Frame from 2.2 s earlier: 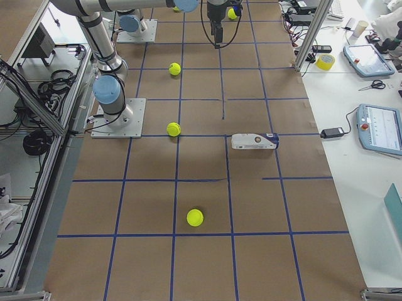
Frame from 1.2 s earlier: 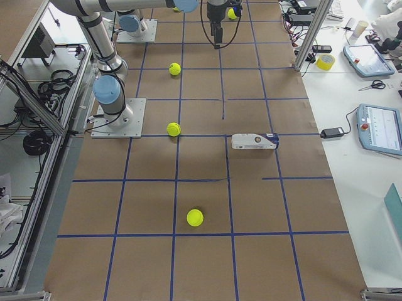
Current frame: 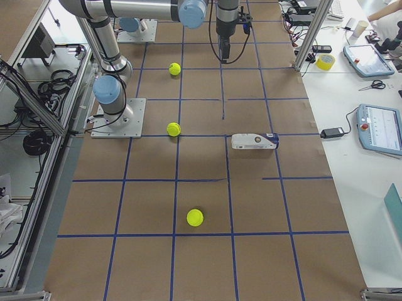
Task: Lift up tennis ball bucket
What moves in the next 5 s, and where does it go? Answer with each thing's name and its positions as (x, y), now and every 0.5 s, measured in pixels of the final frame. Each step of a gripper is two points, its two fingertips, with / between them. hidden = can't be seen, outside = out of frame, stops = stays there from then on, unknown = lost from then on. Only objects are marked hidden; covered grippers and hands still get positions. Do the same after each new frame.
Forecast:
white and blue tennis ball can: (255, 141) (255, 141) (255, 140) (255, 139) (254, 138) (255, 137) (256, 134) (258, 126) (251, 96) (242, 70) (234, 54)
robot's right gripper: (222, 49)/(223, 62) (246, 94)/(247, 107) (257, 123)/(259, 138) (256, 130)/(258, 144) (254, 132)/(255, 147) (252, 133)/(253, 147) (252, 135)/(253, 146) (256, 123)/(258, 130) (250, 83)/(254, 89) (236, 62)/(244, 65) (229, 53)/(237, 53)

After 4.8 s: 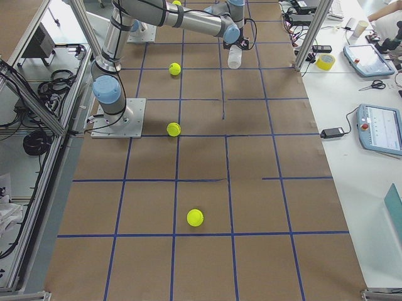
white and blue tennis ball can: (236, 54) (231, 55) (227, 55) stops
robot's left gripper: outside outside outside outside outside outside outside (218, 11)/(220, 14) (220, 21)/(222, 24) (223, 30)/(224, 32) (225, 35)/(226, 36)
robot's right gripper: (232, 55)/(239, 56) (224, 53)/(232, 52) (221, 56)/(230, 55) (220, 55)/(234, 54) (226, 48)/(241, 49) (233, 46)/(248, 52) (230, 37)/(243, 45) (228, 32)/(239, 42) (228, 33)/(239, 44) stops

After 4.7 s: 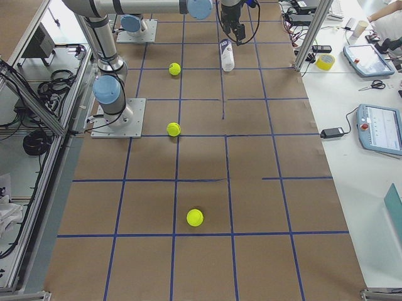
white and blue tennis ball can: (227, 55) (227, 55) (227, 55) (227, 55) (227, 55) (229, 54) (232, 46) (237, 35) (242, 30) (245, 26) (245, 30)
robot's left gripper: (224, 32)/(224, 34) (226, 37)/(226, 38) (227, 40)/(228, 41) (227, 42)/(229, 42) (227, 44)/(229, 44) (229, 44)/(229, 44) (236, 32)/(237, 32) (241, 21)/(241, 21) (246, 17)/(246, 17) (248, 22)/(248, 22) (245, 28)/(245, 28)

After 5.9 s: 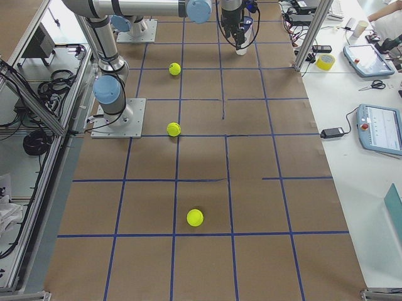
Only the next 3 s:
robot's left gripper: (241, 18)/(241, 27) outside/(235, 9) outside outside outside stops
robot's right gripper: (228, 38)/(238, 50) (228, 38)/(238, 50) (228, 38)/(238, 50) (228, 39)/(238, 50) (228, 38)/(238, 49) (224, 36)/(229, 48) (215, 36)/(216, 48)

